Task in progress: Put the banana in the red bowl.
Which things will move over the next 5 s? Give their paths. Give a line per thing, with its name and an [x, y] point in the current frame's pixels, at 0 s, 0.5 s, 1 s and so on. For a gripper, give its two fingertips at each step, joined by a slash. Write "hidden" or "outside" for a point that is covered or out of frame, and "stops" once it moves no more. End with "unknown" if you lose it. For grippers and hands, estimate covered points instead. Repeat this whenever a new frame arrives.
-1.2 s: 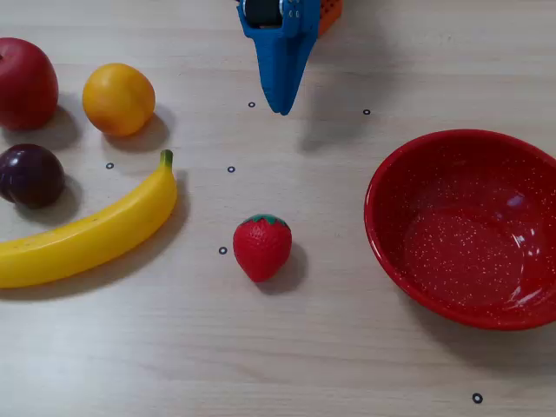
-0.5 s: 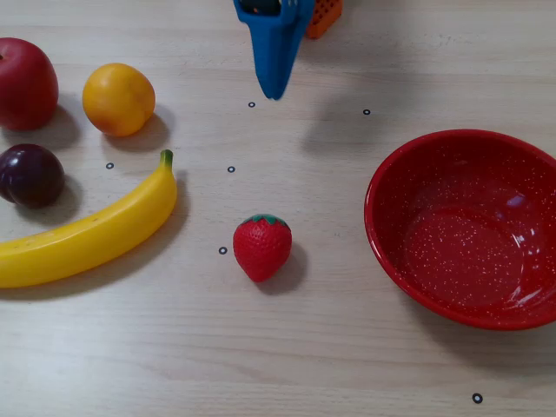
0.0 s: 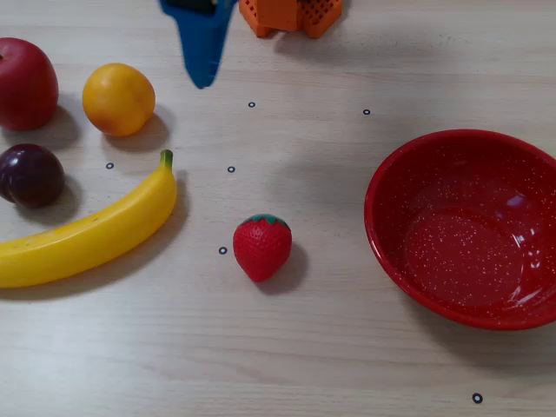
yellow banana: [90, 241] [90, 241] [90, 241] [90, 241] [91, 241] [95, 238] [103, 227] [102, 195] [130, 108] [322, 106] [379, 156]
blue gripper: [201, 88]/[208, 85] [117, 113]/[122, 105] [128, 185]/[118, 152] [138, 256]/[115, 200] [110, 266]/[98, 209] [102, 268]/[94, 211] [121, 258]/[106, 204] [127, 231]/[111, 180] [167, 152]/[153, 108] [402, 132]/[337, 91] [450, 172]/[387, 132]

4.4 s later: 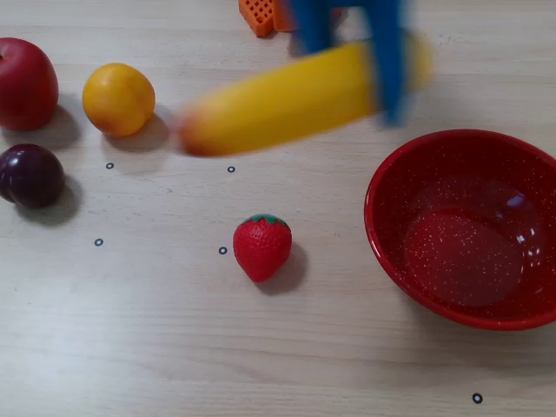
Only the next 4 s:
yellow banana: [311, 96] [368, 146] [425, 197] [439, 217] [443, 231] [447, 242] stops
blue gripper: [393, 124]/[327, 83] [440, 164]/[377, 124] [488, 204]/[428, 164] [499, 201]/[434, 163] [501, 187]/[428, 152] [464, 148]/[400, 119] [300, 34]/[296, 21] [268, 39]/[269, 33] [290, 103]/[283, 101]

